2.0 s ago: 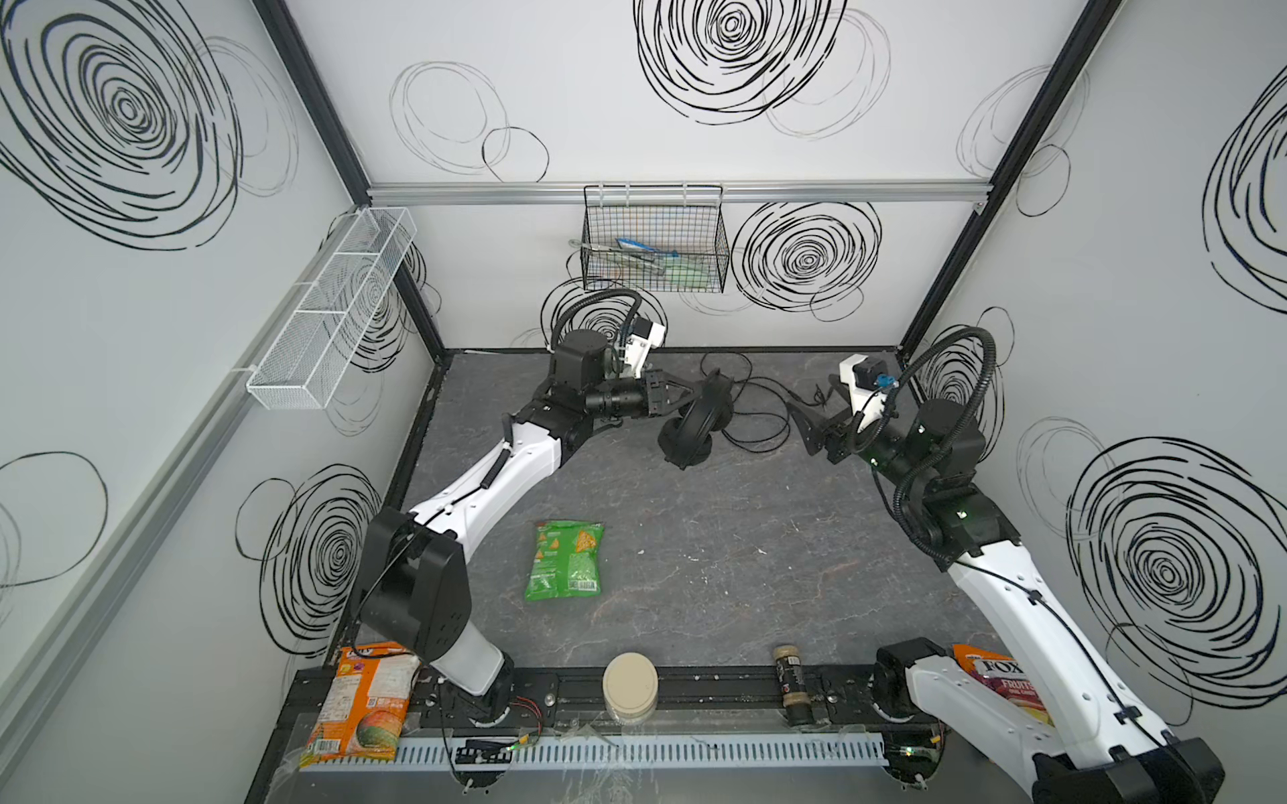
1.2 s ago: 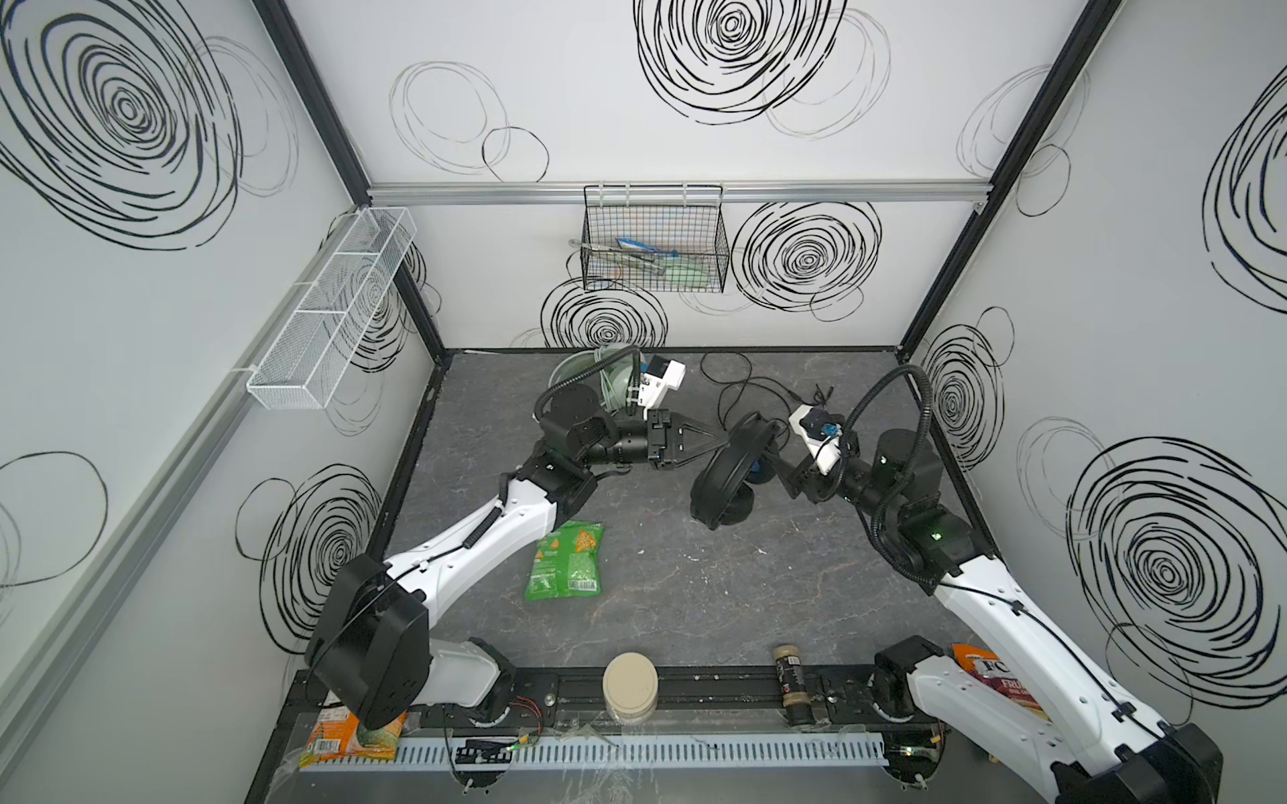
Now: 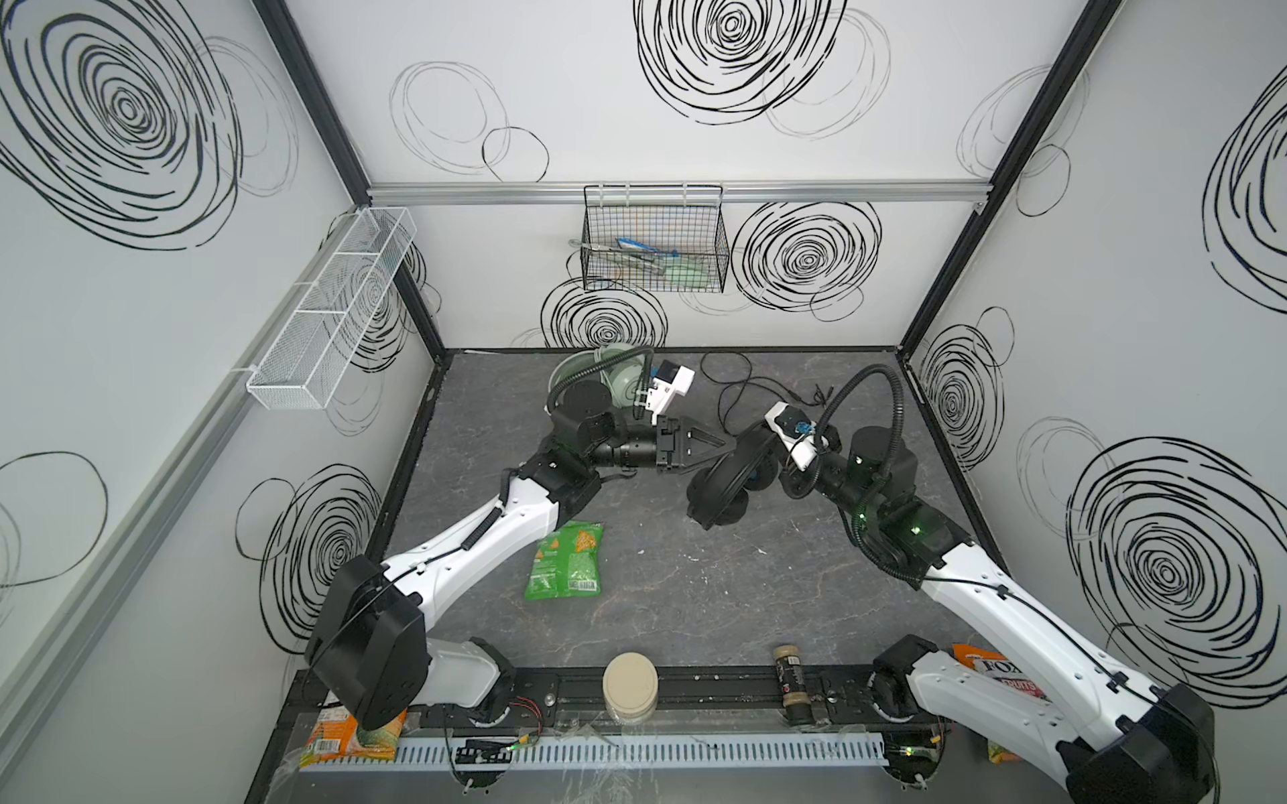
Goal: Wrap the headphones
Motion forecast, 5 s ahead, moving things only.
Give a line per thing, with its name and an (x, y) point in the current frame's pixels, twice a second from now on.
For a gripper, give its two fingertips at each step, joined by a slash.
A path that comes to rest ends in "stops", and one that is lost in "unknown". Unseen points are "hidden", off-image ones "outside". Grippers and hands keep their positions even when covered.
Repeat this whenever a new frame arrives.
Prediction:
black and blue wired headphones: (734, 474) (726, 453) (726, 446) (714, 450) (706, 446) (684, 437) (651, 405) (635, 357) (640, 346) (646, 341) (636, 325)
robot's left gripper: (730, 449)/(735, 444) (667, 403)/(719, 431) (666, 409)/(716, 449) (666, 393)/(704, 420) (662, 390)/(683, 404) (654, 399)/(658, 401) (584, 384)/(588, 384) (575, 347)/(578, 346) (582, 339)/(585, 338) (586, 331)/(588, 330) (588, 310)/(590, 309)
robot's right gripper: (760, 430)/(766, 425) (761, 410)/(767, 406) (755, 411)/(760, 408) (741, 421)/(747, 417) (740, 419)/(745, 415) (734, 418)/(764, 397) (777, 415)/(819, 392) (768, 426)/(795, 397) (746, 431)/(773, 396) (728, 427)/(753, 394) (729, 418)/(752, 391)

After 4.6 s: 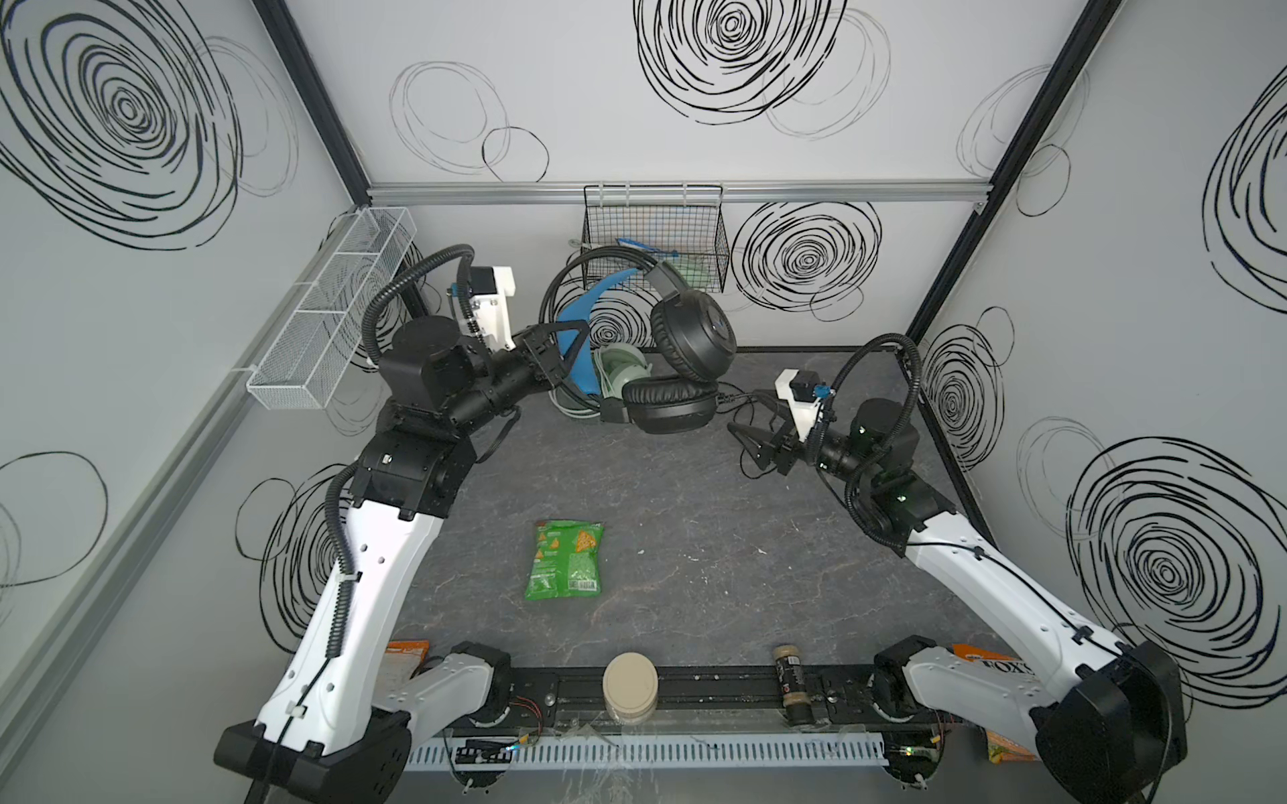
black and blue wired headphones: (647, 340) (633, 322) (618, 304) (597, 292) (560, 273) (555, 267) (568, 329) (592, 393) (632, 436) (670, 473) (709, 510)
robot's left gripper: (586, 327)/(588, 326) (587, 306)/(588, 305) (570, 291)/(571, 289) (552, 288)/(553, 287) (520, 285)/(520, 283) (513, 297)/(514, 294) (512, 346)/(514, 344) (530, 391)/(533, 389) (593, 411)/(596, 411) (655, 437)/(658, 438) (682, 458)/(684, 460)
robot's right gripper: (728, 425)/(752, 394) (729, 418)/(751, 392) (731, 426)/(751, 403) (732, 435)/(748, 417) (740, 427)/(740, 426) (730, 451)/(731, 450) (795, 391)/(796, 390) (790, 307)/(792, 306) (798, 249)/(800, 247) (750, 266)/(751, 264) (742, 262)/(744, 260)

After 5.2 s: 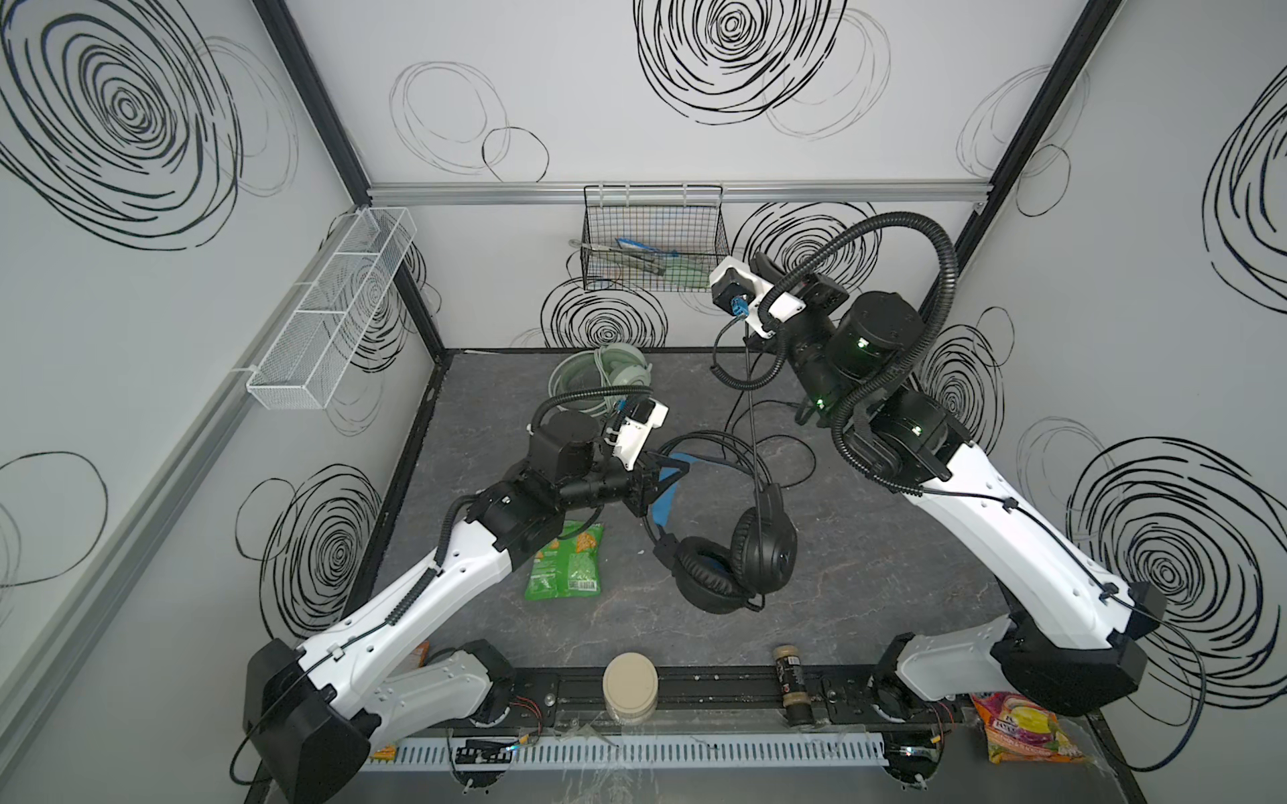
black and blue wired headphones: (724, 525) (738, 498) (730, 491) (699, 474) (680, 403) (665, 355) (645, 346) (623, 342) (607, 312) (609, 255) (619, 312)
robot's left gripper: (688, 467)/(690, 469) (707, 445)/(708, 447) (704, 391)/(704, 393) (686, 372)/(684, 374) (655, 306)/(654, 307) (653, 291)/(651, 291) (639, 283)/(637, 284) (624, 277)/(622, 277) (598, 256)/(596, 256) (557, 279)/(559, 277) (559, 322)/(562, 320)
robot's right gripper: (755, 260)/(757, 258) (766, 272)/(767, 271) (774, 284)/(781, 279) (746, 310)/(752, 304) (726, 335)/(727, 334) (705, 361)/(708, 358) (691, 385)/(692, 384) (685, 404)/(687, 400) (681, 431)/(682, 430) (689, 473)/(690, 471) (649, 490)/(650, 489)

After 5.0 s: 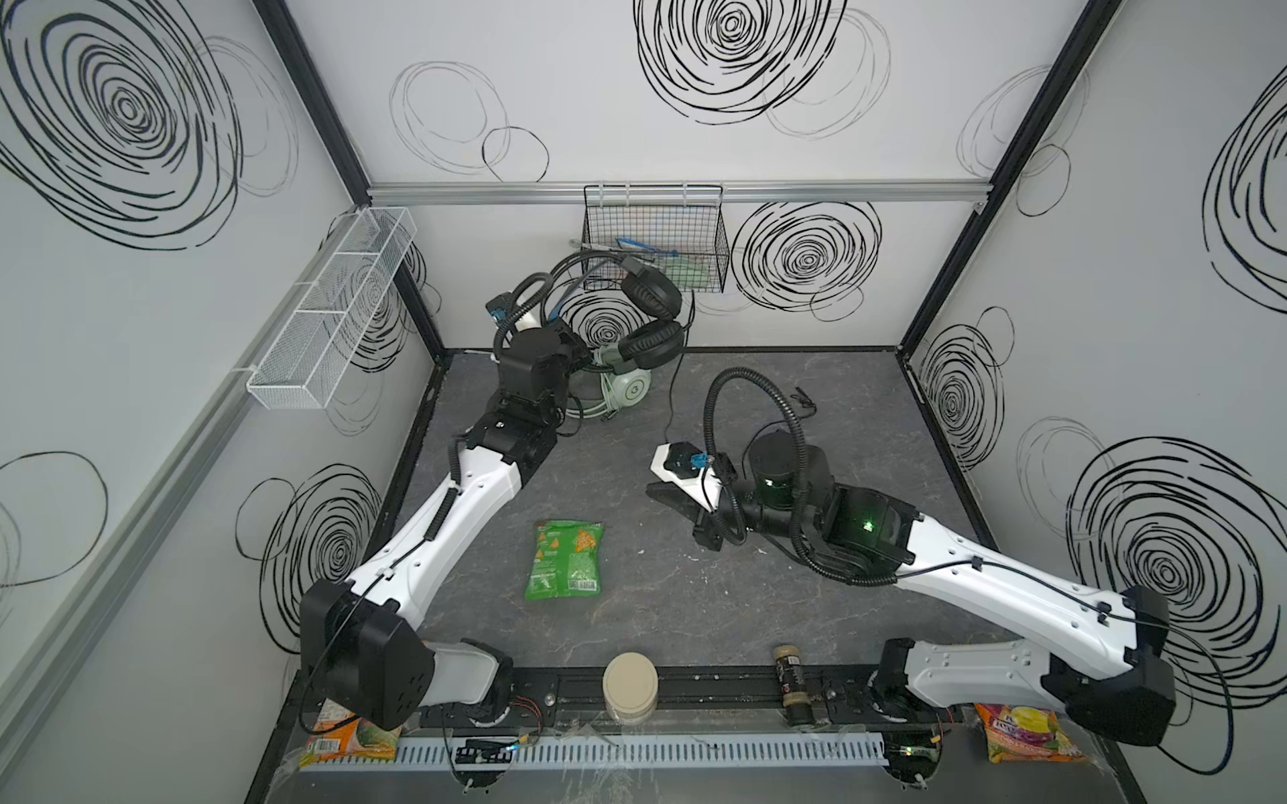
black and blue wired headphones: (619, 312) (607, 342) (589, 366) (633, 428) (695, 517) (740, 575) (735, 563) (721, 524) (699, 455) (678, 400) (659, 363)
robot's left gripper: (559, 322)/(562, 320) (551, 347)/(554, 345) (530, 366)/(533, 365) (580, 416)/(584, 415) (645, 475)/(648, 476) (715, 503)/(717, 506) (734, 493)/(735, 495) (706, 428)/(704, 431) (681, 375)/(679, 377) (661, 333)/(659, 333) (612, 304)/(610, 304)
robot's right gripper: (649, 490)/(650, 489) (692, 408)/(693, 407) (785, 307)/(786, 306) (775, 191)/(777, 189) (792, 162)/(794, 160) (753, 189)/(755, 187) (775, 201)/(777, 199) (764, 230)/(766, 228) (745, 283)/(747, 282) (720, 322)/(721, 321) (696, 361)/(697, 359)

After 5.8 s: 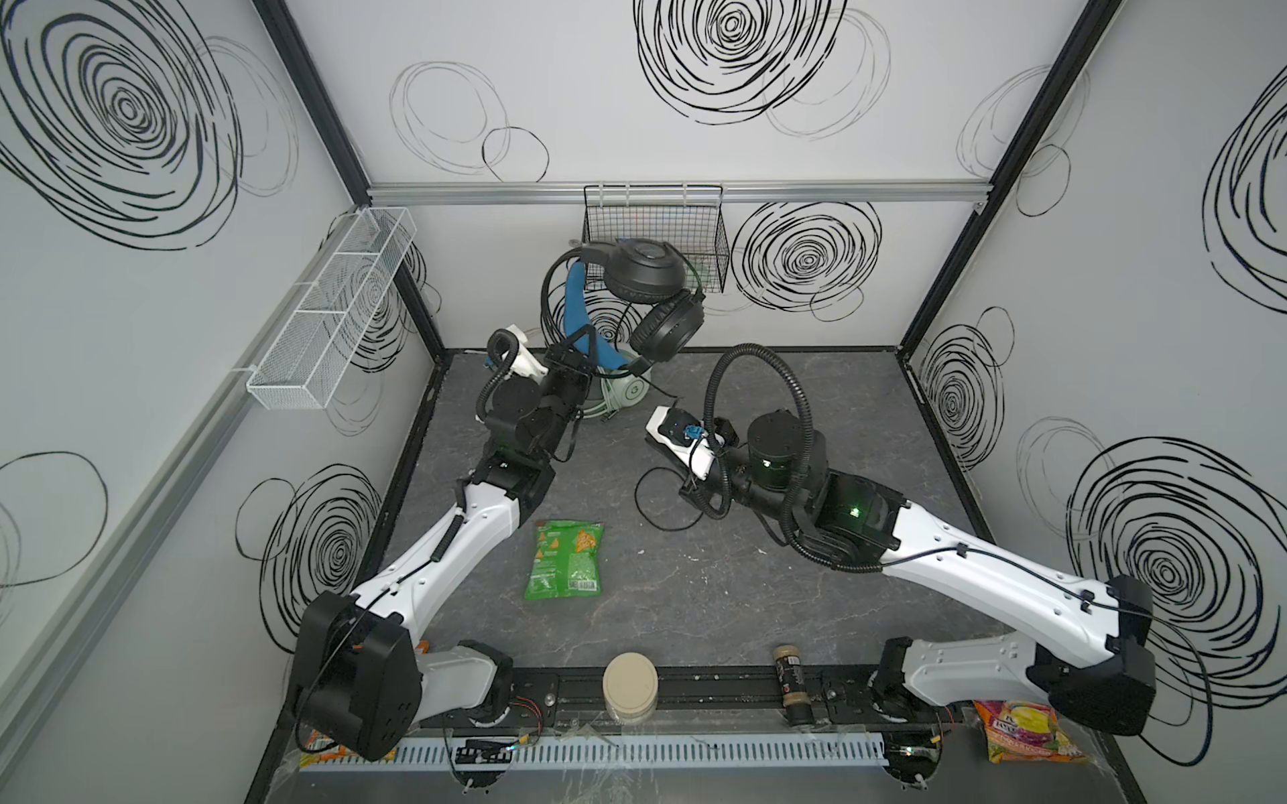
black and blue wired headphones: (629, 306) (653, 359) (676, 413) (666, 440) (674, 476) (686, 472) (695, 450) (701, 430) (706, 420) (711, 428) (712, 432)
robot's left gripper: (592, 330)/(592, 328) (610, 349)/(613, 348) (641, 378)/(644, 379) (617, 397)/(620, 398) (638, 420)/(640, 421) (646, 420)/(648, 422) (652, 400)/(653, 401) (655, 380)/(655, 380) (657, 379)/(657, 379) (666, 384)/(666, 385) (666, 391)/(667, 391)
robot's right gripper: (649, 438)/(650, 437) (650, 383)/(651, 381) (666, 351)/(667, 349) (733, 328)/(734, 327) (742, 297)/(743, 296) (780, 270)/(781, 269) (776, 287)/(778, 285) (770, 312)/(772, 311) (792, 296)/(794, 295) (786, 276)/(788, 275) (800, 241)/(802, 240)

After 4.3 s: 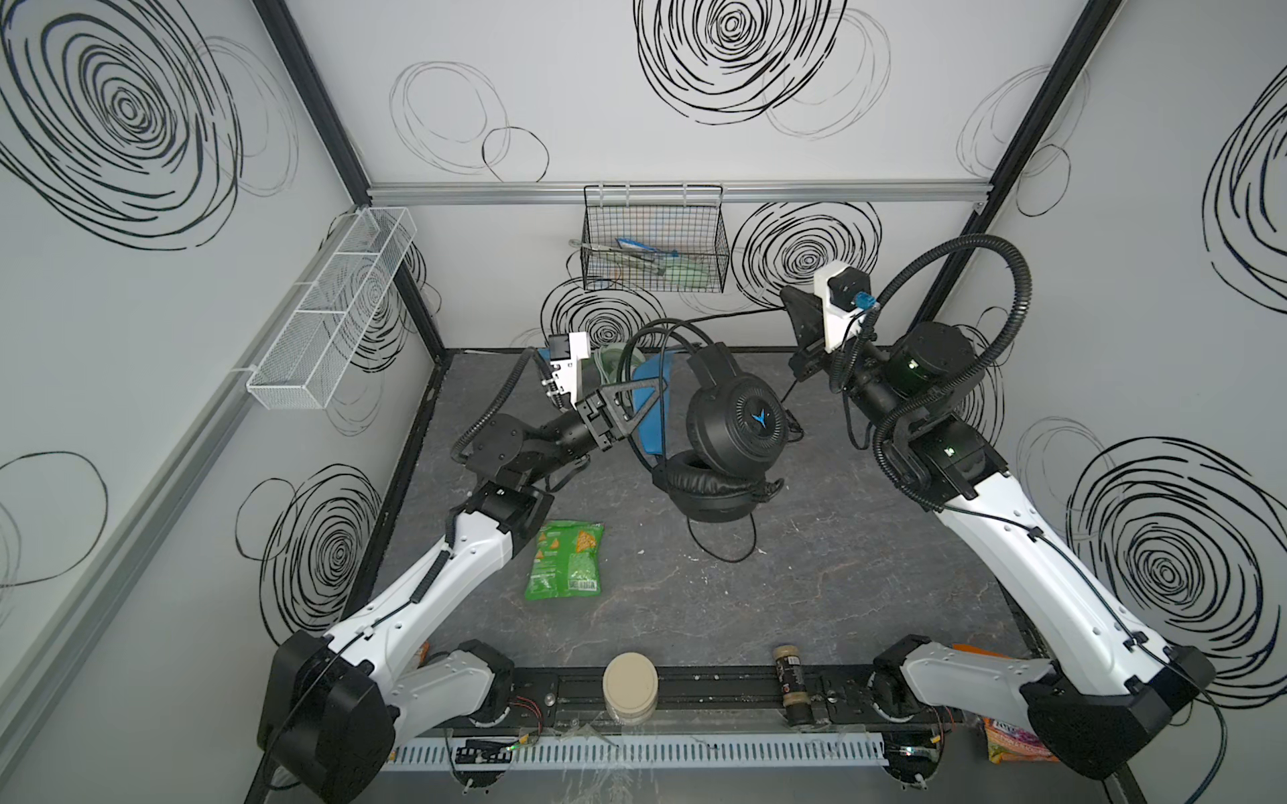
black and blue wired headphones: (712, 426) (710, 430) (714, 434) (717, 404) (725, 377) (748, 364) (759, 364) (758, 349) (747, 332) (720, 285) (662, 236)
robot's left gripper: (664, 382)/(664, 382) (666, 388)/(666, 388) (666, 390)/(667, 391) (667, 356)/(667, 357) (673, 331)/(673, 331) (691, 314)/(691, 314) (693, 296)/(694, 298) (684, 280)/(685, 281) (666, 258)/(667, 259) (652, 247)/(653, 248) (591, 239)/(593, 237)
robot's right gripper: (785, 290)/(787, 289) (801, 245)/(802, 244) (798, 244)/(800, 243) (765, 278)/(766, 277) (734, 305)/(735, 304) (710, 319)/(711, 318) (691, 336)/(697, 326) (686, 351)/(691, 343) (681, 360)/(685, 353) (669, 387)/(670, 386) (646, 440)/(646, 439)

